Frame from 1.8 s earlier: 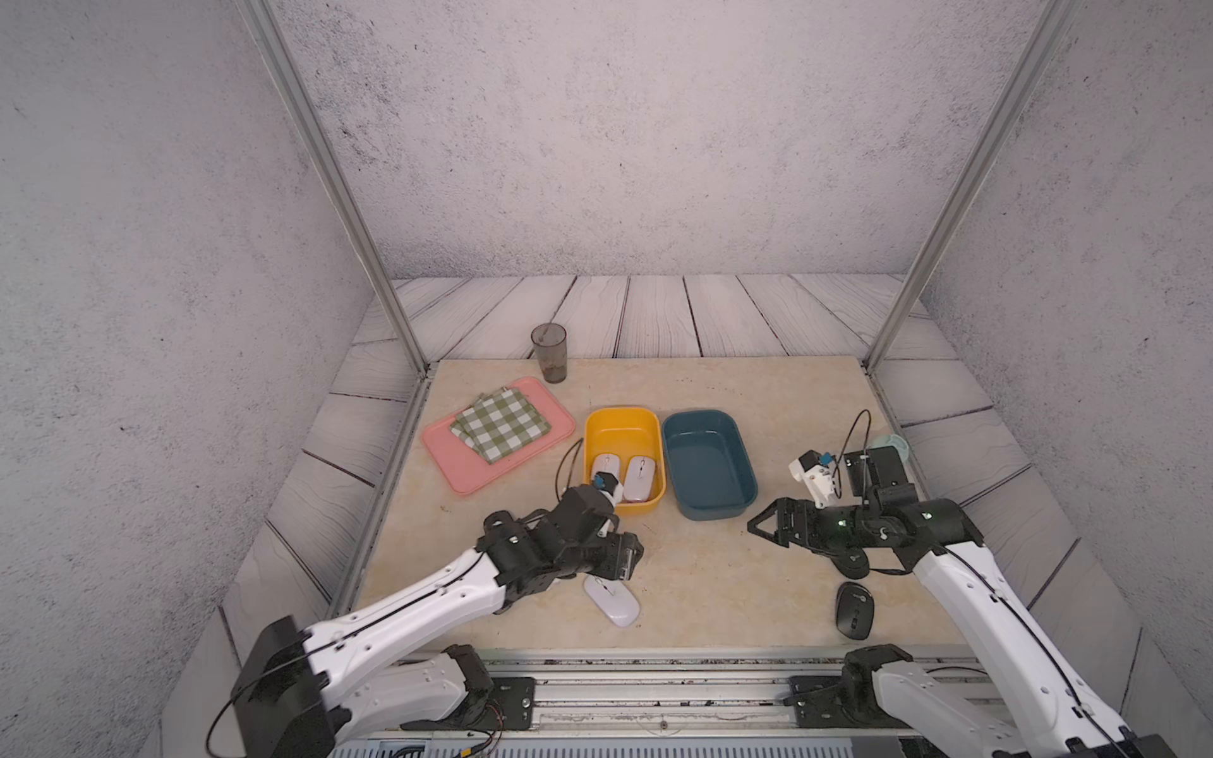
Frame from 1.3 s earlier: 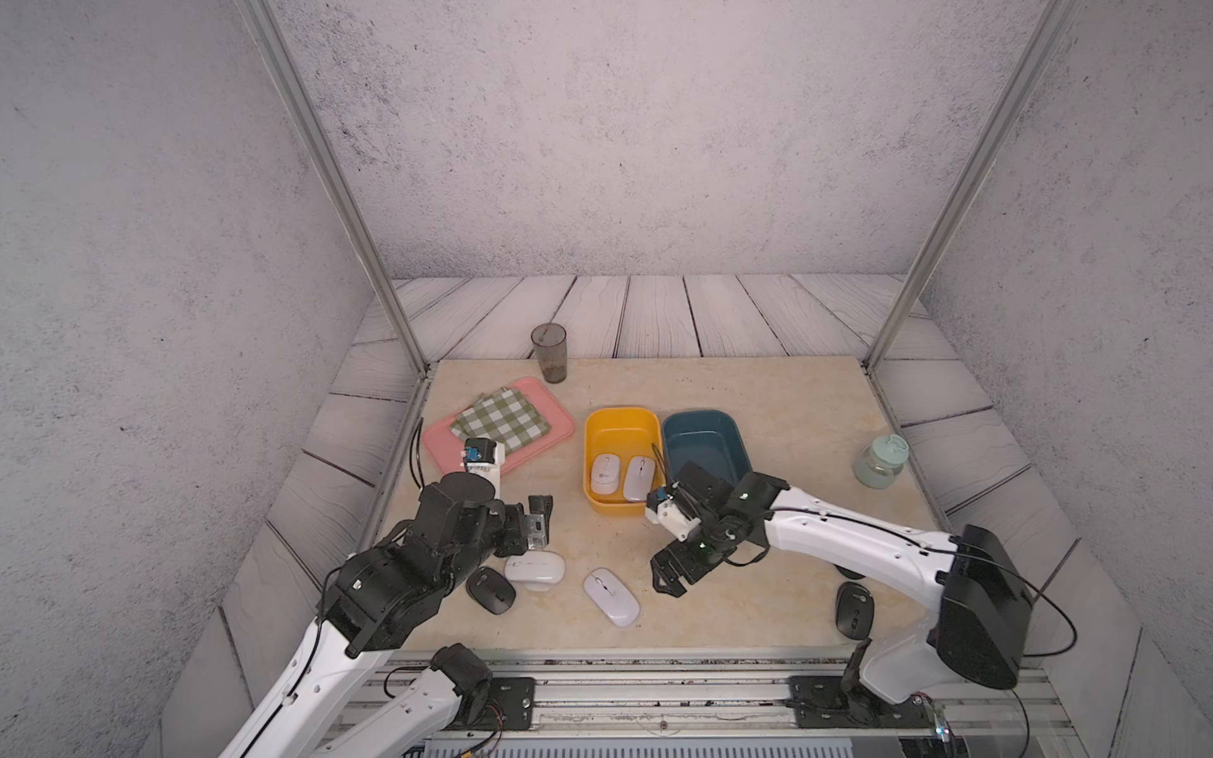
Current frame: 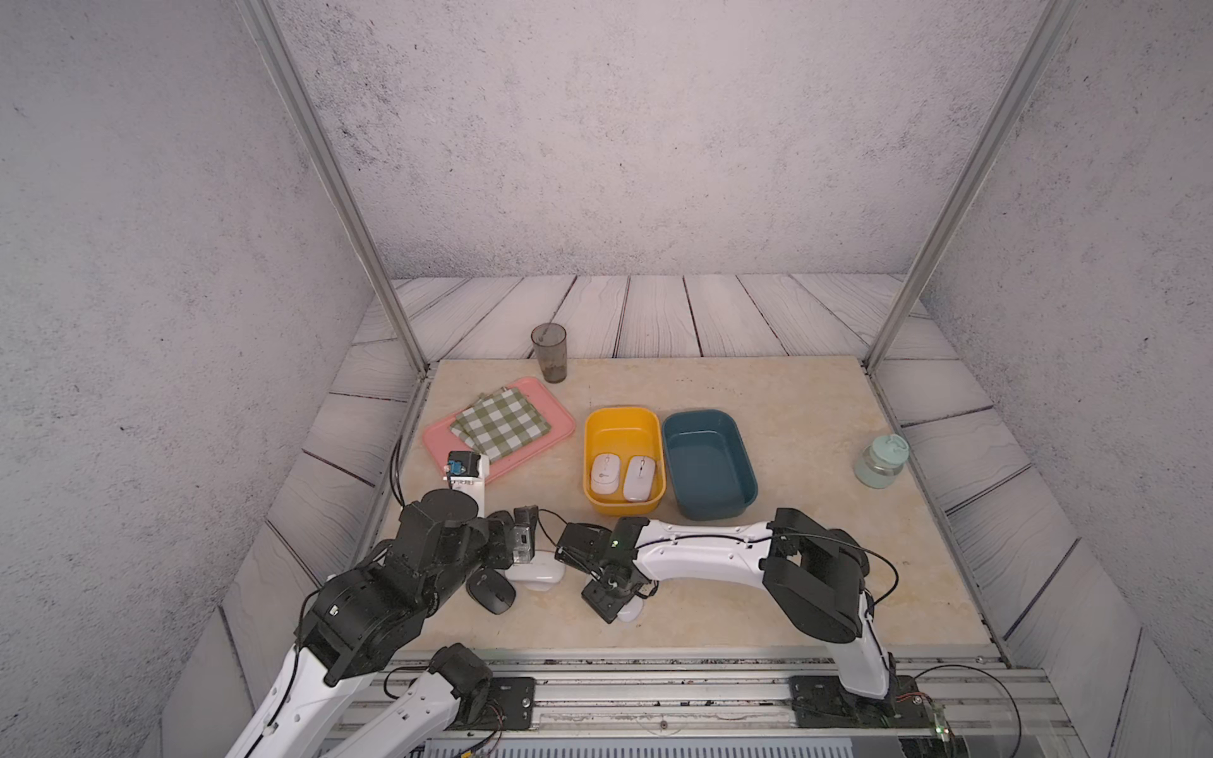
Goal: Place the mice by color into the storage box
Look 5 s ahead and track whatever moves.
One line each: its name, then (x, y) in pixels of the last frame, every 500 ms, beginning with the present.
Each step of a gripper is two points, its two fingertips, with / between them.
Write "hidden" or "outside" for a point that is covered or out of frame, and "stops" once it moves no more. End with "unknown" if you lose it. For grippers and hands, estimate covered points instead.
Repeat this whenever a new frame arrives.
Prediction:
slim white mouse: (610, 595) (620, 519) (629, 443) (617, 438) (616, 438) (613, 442) (609, 445) stops
robot's left gripper: (477, 509)/(535, 510) (471, 509)/(531, 511) (468, 500)/(528, 504) (484, 506)/(541, 509) (490, 511)/(546, 515) (495, 515)/(549, 518) (495, 518)/(549, 521) (495, 518)/(549, 521) (502, 525)/(555, 522) (521, 577)/(558, 543) (530, 593)/(548, 541)
robot's right gripper: (601, 607)/(625, 580) (599, 590)/(623, 568) (614, 448)/(642, 447) (598, 425)/(622, 430) (601, 424)/(625, 430) (601, 426)/(626, 431) (593, 436)/(618, 440) (588, 445)/(620, 449) (590, 450)/(629, 455) (603, 437)/(644, 439) (672, 483)/(716, 473)

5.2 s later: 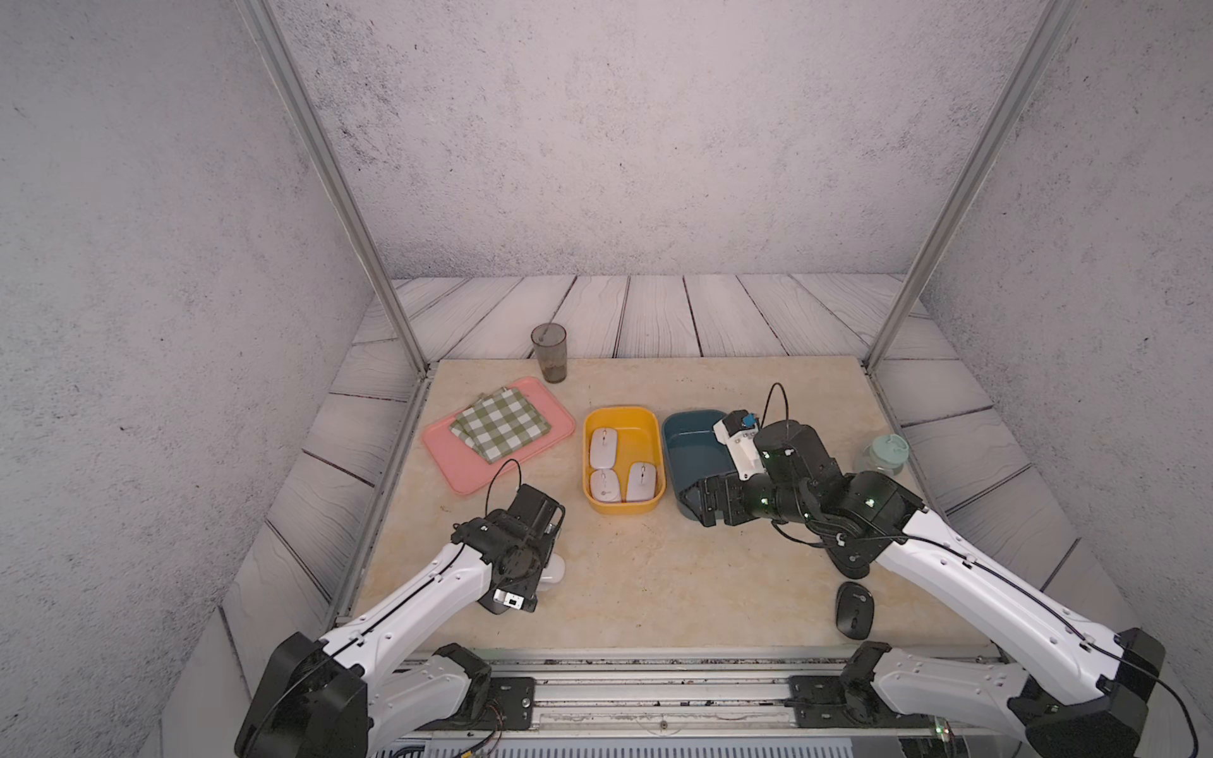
rounded white mouse: (534, 568) (534, 568) (541, 562) (545, 559) (548, 558) (551, 557) (556, 534) (562, 496) (598, 463) (633, 444) (635, 441)
robot's left gripper: (530, 593)/(547, 541) (529, 588)/(547, 543) (533, 575)/(547, 545) (536, 561)/(545, 546) (530, 571)/(556, 534) (537, 573)/(566, 538) (541, 565)/(562, 542) (532, 525)/(560, 506) (596, 446)/(626, 445) (625, 440)/(651, 440) (624, 431)/(650, 431)
robot's right gripper: (681, 495)/(725, 484) (689, 509)/(733, 497) (693, 514)/(737, 502) (696, 516)/(740, 503) (695, 513)/(739, 501) (694, 518)/(738, 505) (696, 519)/(739, 505) (703, 518)/(747, 503) (716, 524)/(763, 511) (723, 530)/(772, 519) (718, 535)/(765, 525)

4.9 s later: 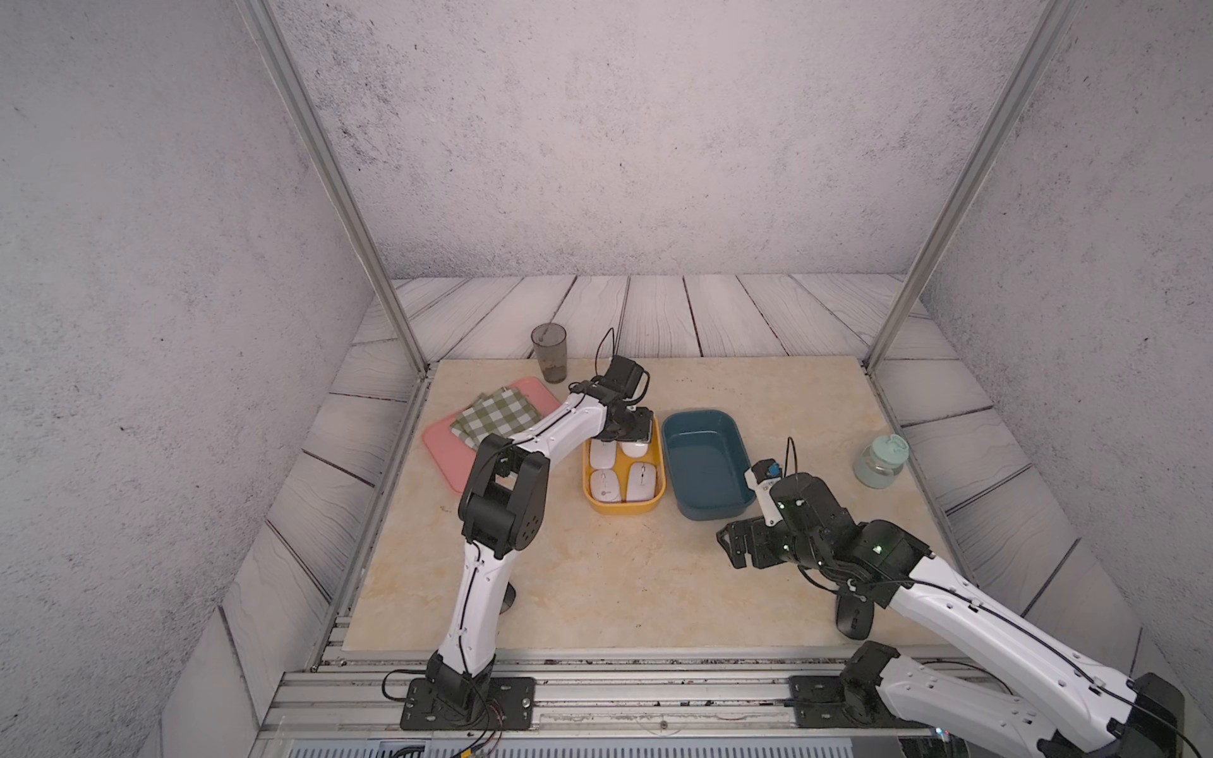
small black mouse: hidden hidden hidden hidden hidden (500, 531) (511, 531) (529, 531) stops
robot's left gripper: (625, 433)/(650, 433) (625, 442)/(650, 440) (622, 447)/(657, 443) (614, 427)/(656, 422) (464, 478)/(508, 451) (477, 526)/(520, 502) (486, 535)/(519, 518) (516, 528)/(540, 520) (542, 503)/(573, 496) (512, 530)/(559, 527) (521, 531)/(555, 529)
robot's right gripper: (720, 535)/(766, 525) (717, 535)/(762, 524) (716, 535)/(761, 525) (718, 534)/(762, 525) (698, 541)/(738, 532) (696, 540)/(735, 531) (694, 540)/(733, 532) (717, 517)/(764, 512) (743, 495)/(789, 500) (740, 504)/(784, 508) (738, 507)/(781, 512)

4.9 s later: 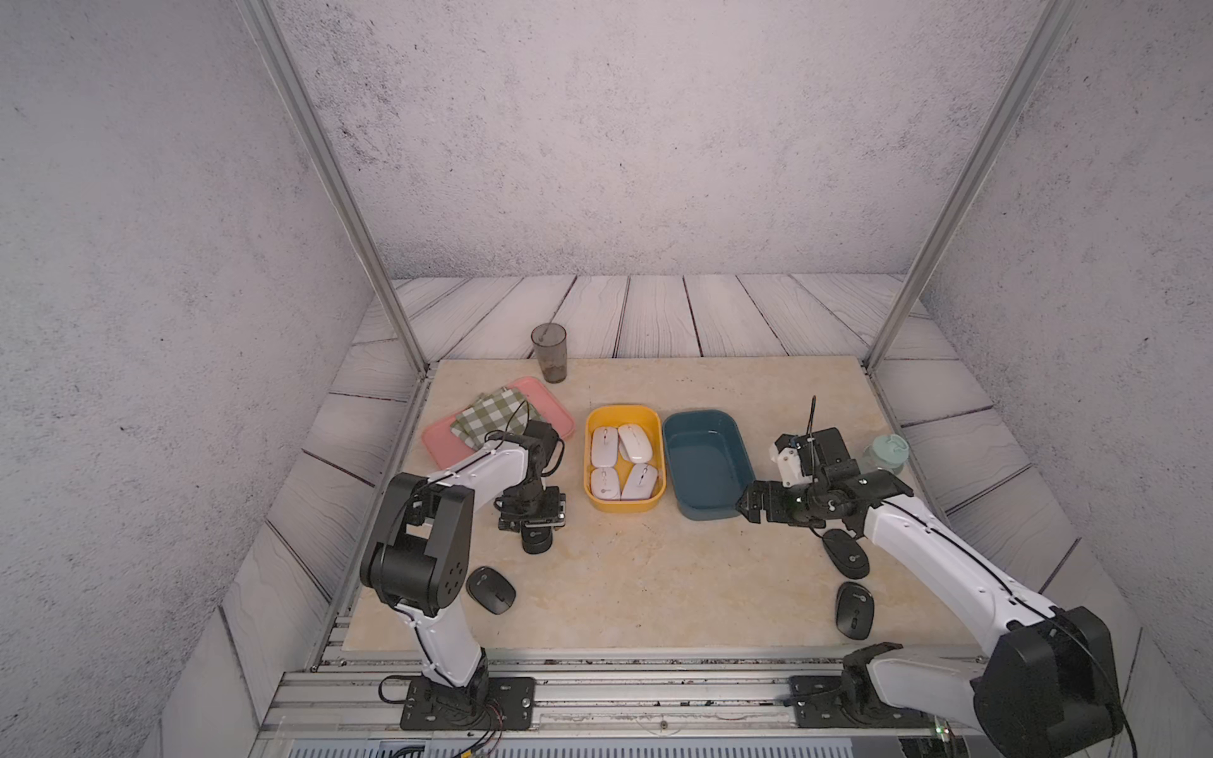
small black mouse: (536, 531) (536, 526) (624, 487) (685, 469) (693, 477) (690, 485) stops
slim black mouse: (845, 553) (845, 553) (845, 553) (845, 553) (845, 553) (845, 553) (845, 553) (844, 553) (833, 551) (827, 548) (803, 530)
robot's left gripper: (519, 530)/(556, 528) (523, 528)/(554, 526) (606, 480)/(637, 479) (678, 460)/(708, 456) (678, 479)/(707, 474) (682, 477)/(720, 472) (681, 445)/(727, 444) (614, 536)/(657, 542) (608, 539)/(652, 545) stops
robot's right gripper: (738, 506)/(781, 511) (738, 507)/(782, 512) (771, 493)/(815, 508) (773, 493)/(813, 511) (772, 492)/(813, 511) (776, 489)/(818, 509) (815, 499)/(863, 524) (821, 528)/(870, 554) (805, 535)/(851, 561) (807, 541)/(850, 562) (809, 545)/(840, 559)

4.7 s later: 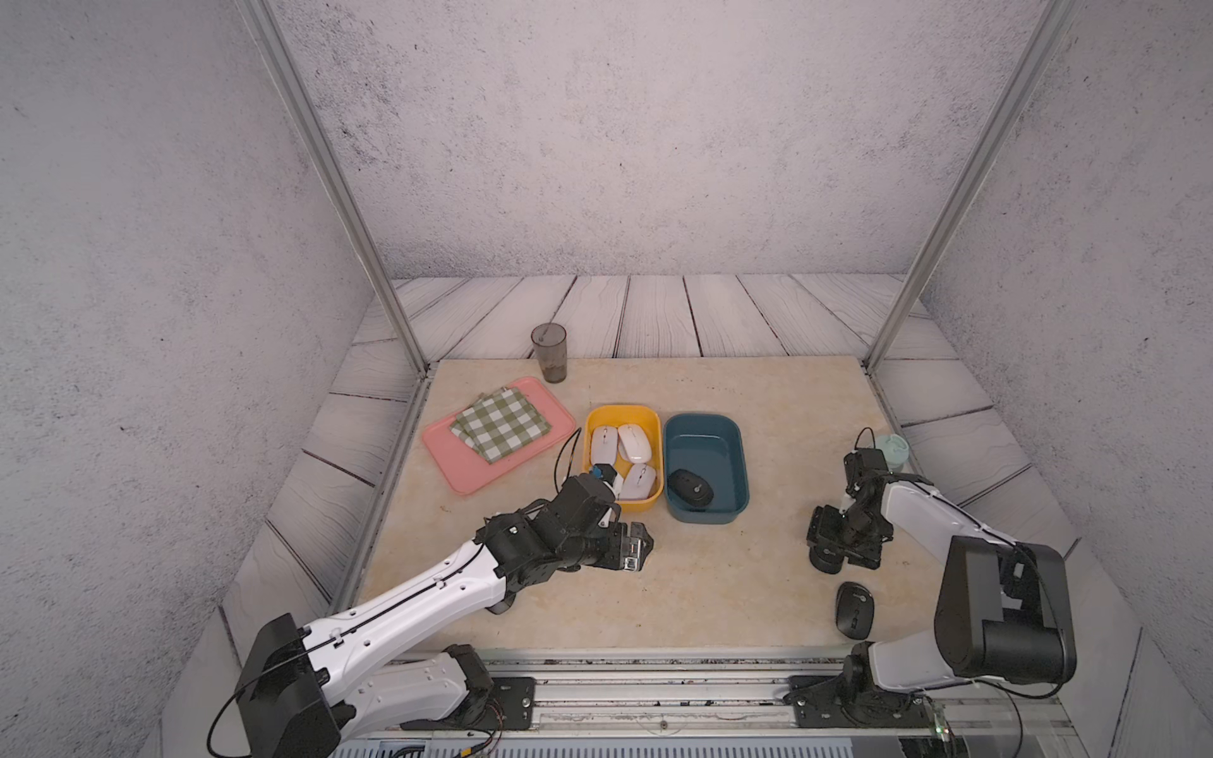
slim black mouse: (826, 548) (791, 521) (756, 494) (722, 471) (711, 469) (711, 473) (715, 483) (718, 493) stops
robot's left gripper: (608, 538)/(651, 543) (603, 534)/(645, 537) (575, 522)/(615, 515) (564, 528)/(603, 520) (563, 533)/(602, 525) (564, 534)/(603, 526) (564, 534)/(603, 526) (563, 535)/(602, 527) (524, 523)/(569, 504) (463, 570)/(498, 527) (473, 582)/(508, 541)
robot's right gripper: (810, 544)/(849, 561) (809, 546)/(839, 559) (779, 484)/(811, 490) (708, 474)/(737, 467) (703, 473)/(728, 461) (705, 480)/(729, 468) (705, 500)/(731, 490) (704, 505)/(741, 498) (693, 484)/(741, 482) (693, 490)/(740, 488) (686, 497)/(732, 494)

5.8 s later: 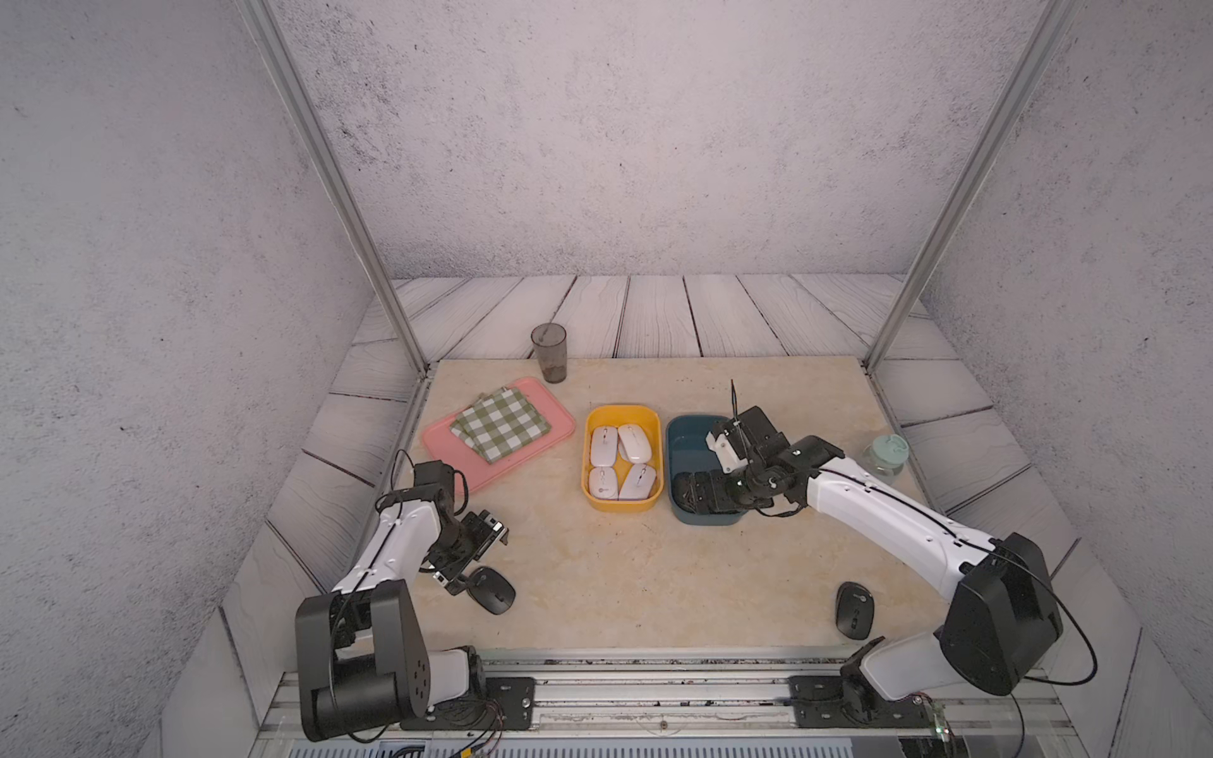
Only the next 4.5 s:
dark gray mouse: (491, 589) (485, 598) (482, 603) (483, 603) (488, 598) (509, 589) (550, 579) (595, 575) (615, 580) (619, 586)
robot's left gripper: (473, 584)/(505, 545) (461, 605)/(495, 562) (457, 613)/(488, 564) (462, 628)/(492, 581) (469, 608)/(488, 579) (492, 591)/(517, 568) (540, 572)/(570, 567) (590, 558)/(616, 572) (617, 560)/(636, 586) (619, 557)/(640, 591)
robot's right gripper: (686, 501)/(731, 497) (686, 507)/(730, 501) (683, 506)/(726, 499) (684, 508)/(726, 500) (687, 512)/(730, 503) (732, 492)/(779, 488) (747, 493)/(795, 494) (755, 496)/(804, 499) (772, 499)/(823, 506) (772, 495)/(821, 503)

